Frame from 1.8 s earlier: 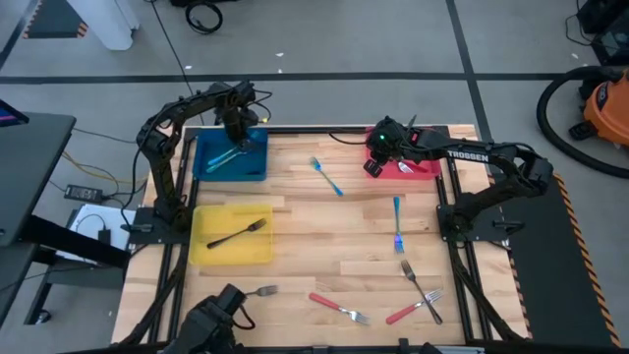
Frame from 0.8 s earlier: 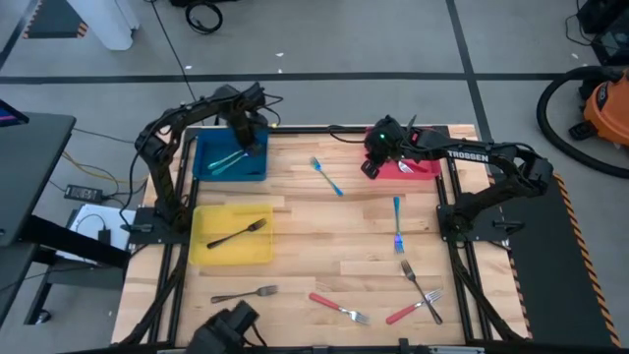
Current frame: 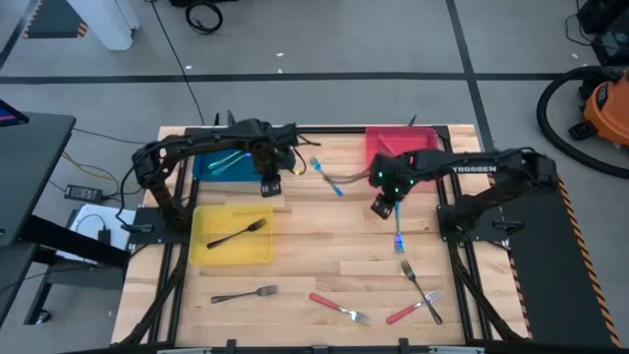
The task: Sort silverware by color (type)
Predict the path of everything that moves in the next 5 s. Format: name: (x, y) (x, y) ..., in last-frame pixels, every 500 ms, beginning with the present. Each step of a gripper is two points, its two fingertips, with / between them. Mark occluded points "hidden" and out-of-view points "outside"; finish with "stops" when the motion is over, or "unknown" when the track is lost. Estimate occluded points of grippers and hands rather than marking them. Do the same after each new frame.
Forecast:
black fork: (420, 289) (420, 289) (420, 289) (420, 289) (420, 289) (420, 289) (419, 288) (410, 275) (394, 234) (382, 202) (375, 187)
robot's left gripper: (275, 182)/(275, 186) (281, 199)/(281, 204) (286, 209)/(286, 214) (289, 210)/(288, 215) (289, 210)/(289, 215) (290, 210)/(290, 215) (290, 209)/(290, 215) (290, 209)/(290, 214) (312, 203)/(312, 209) (342, 196)/(342, 202) (354, 184)/(354, 190)
robot's right gripper: (378, 208)/(381, 204) (390, 242)/(393, 238) (400, 262)/(403, 257) (414, 280)/(421, 275) (417, 291)/(423, 284) (416, 290)/(421, 284) (417, 286)/(418, 285) (412, 272)/(412, 271) (388, 229)/(388, 228) (377, 195)/(377, 194) (372, 182)/(373, 182)

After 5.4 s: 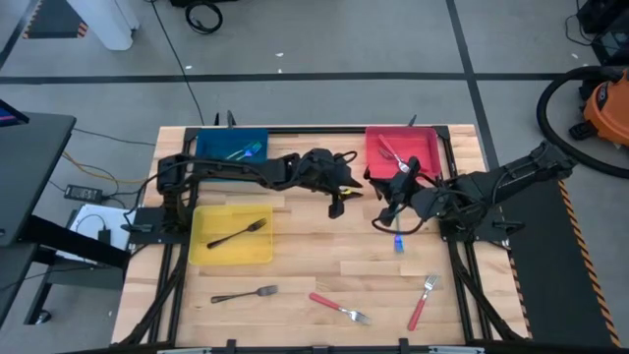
black fork: (372, 182) (372, 181) (373, 175) (372, 169) (369, 168) (365, 167) (365, 166) (364, 166) (358, 166) (330, 172) (283, 188)
robot's left gripper: (362, 189)/(363, 196) (370, 182)/(371, 190) (369, 174)/(371, 182) (369, 169)/(372, 177) (368, 164)/(371, 171) (369, 164)/(370, 167) (369, 165)/(369, 165) (369, 165)/(369, 165) (367, 167)/(367, 167) (337, 174)/(337, 174) (293, 183)/(293, 183)
robot's right gripper: (371, 181)/(371, 180) (371, 181)/(371, 180) (372, 171)/(372, 171) (372, 166)/(372, 165) (364, 166)/(365, 165) (363, 166)/(364, 165) (363, 165)/(363, 164) (361, 168)/(364, 164) (363, 168)/(366, 164) (367, 183)/(369, 177) (366, 190)/(368, 185)

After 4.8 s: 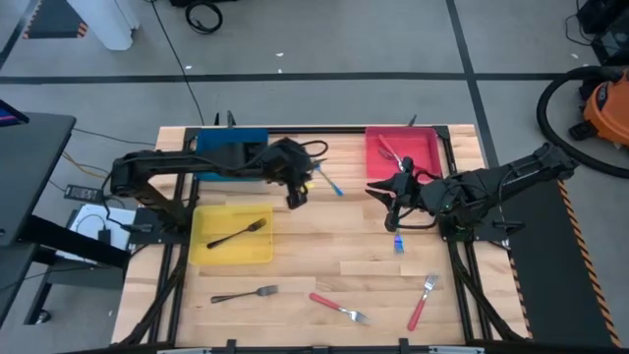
black fork: (301, 180) (258, 200) (246, 212) (237, 222) stops
robot's left gripper: (311, 178)/(311, 178) (264, 197)/(264, 197) (250, 208)/(250, 208) (235, 221)/(235, 221) (230, 232)/(230, 232) (232, 228)/(233, 229) (240, 224)/(242, 229) (259, 205)/(260, 210) (271, 174)/(272, 179) (277, 150)/(279, 155) (282, 141)/(284, 146)
robot's right gripper: (366, 190)/(368, 185) (366, 191)/(368, 185) (367, 192)/(368, 187) (367, 194)/(369, 189) (367, 194)/(369, 189) (367, 194)/(369, 189) (366, 192)/(368, 187) (351, 171)/(353, 167) (337, 159)/(339, 155) (328, 156)/(331, 152) (322, 170)/(324, 166)

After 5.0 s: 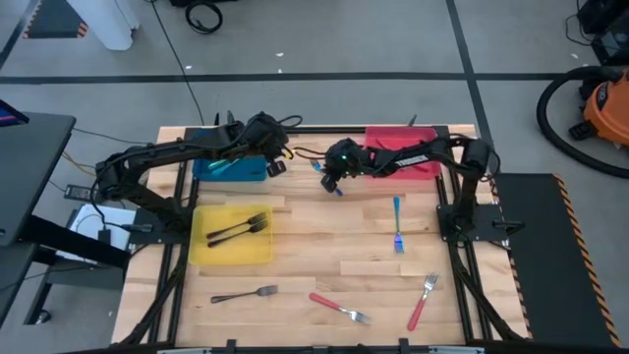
iridescent blue fork: (326, 176) (326, 176) (327, 176) (328, 173) (329, 160) (328, 145) (324, 137) (323, 130) (319, 128) stops
robot's left gripper: (282, 141)/(284, 146) (282, 141)/(284, 146) (282, 142)/(283, 147) (282, 142)/(283, 147) (282, 142)/(284, 147) (283, 138)/(285, 143) (296, 131)/(299, 135) (306, 127)/(309, 131) (306, 122)/(309, 126) stops
robot's right gripper: (322, 170)/(324, 166) (320, 176)/(323, 172) (323, 176)/(325, 174) (324, 171)/(324, 171) (322, 158)/(322, 157) (319, 139)/(319, 139) (315, 131)/(316, 130) (316, 122)/(317, 121) stops

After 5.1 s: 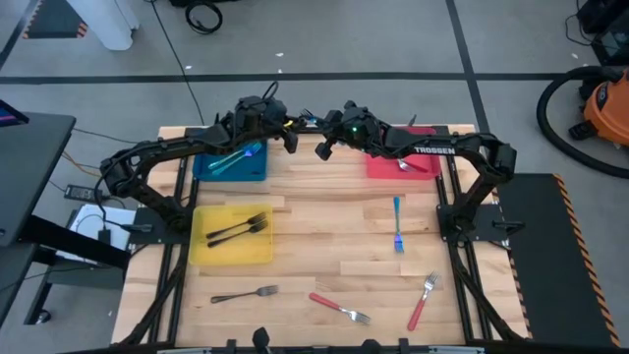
iridescent blue fork: (318, 127) (317, 127) (314, 127) (312, 127) hidden hidden (233, 148) (234, 153) (235, 160) stops
robot's left gripper: (304, 120)/(307, 124) (304, 118)/(307, 121) (306, 115)/(308, 118) (307, 116)/(307, 116) (303, 116)/(303, 116) (268, 113)/(268, 113) (235, 126)/(235, 126) (234, 139)/(234, 139) (240, 148)/(241, 150) (242, 150)/(243, 154) (259, 148)/(261, 155)
robot's right gripper: (317, 123)/(317, 122) (315, 124)/(315, 124) (312, 127)/(312, 127) (312, 127)/(312, 126) (312, 127)/(315, 122) (328, 121)/(332, 116) (339, 119)/(343, 114) (350, 116)/(354, 111) (355, 114)/(359, 109) (360, 114)/(364, 109) (370, 127)/(374, 122)

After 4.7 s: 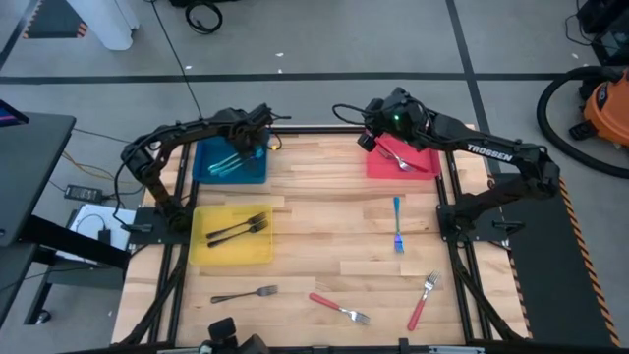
robot's left gripper: (247, 147)/(249, 153) (271, 151)/(272, 158) (287, 168)/(287, 175) (290, 188)/(289, 195) (289, 208)/(289, 215) (278, 223)/(278, 231) (276, 232)/(275, 239) (277, 232)/(278, 240) stops
robot's right gripper: (362, 115)/(366, 109) (378, 143)/(382, 139) (391, 190)/(395, 186) (372, 232)/(374, 227) (357, 266)/(358, 260) (335, 289)/(335, 283) (337, 308)/(336, 298) (344, 318)/(342, 307) (343, 315)/(341, 304) (343, 317)/(342, 307) (346, 304)/(346, 295)

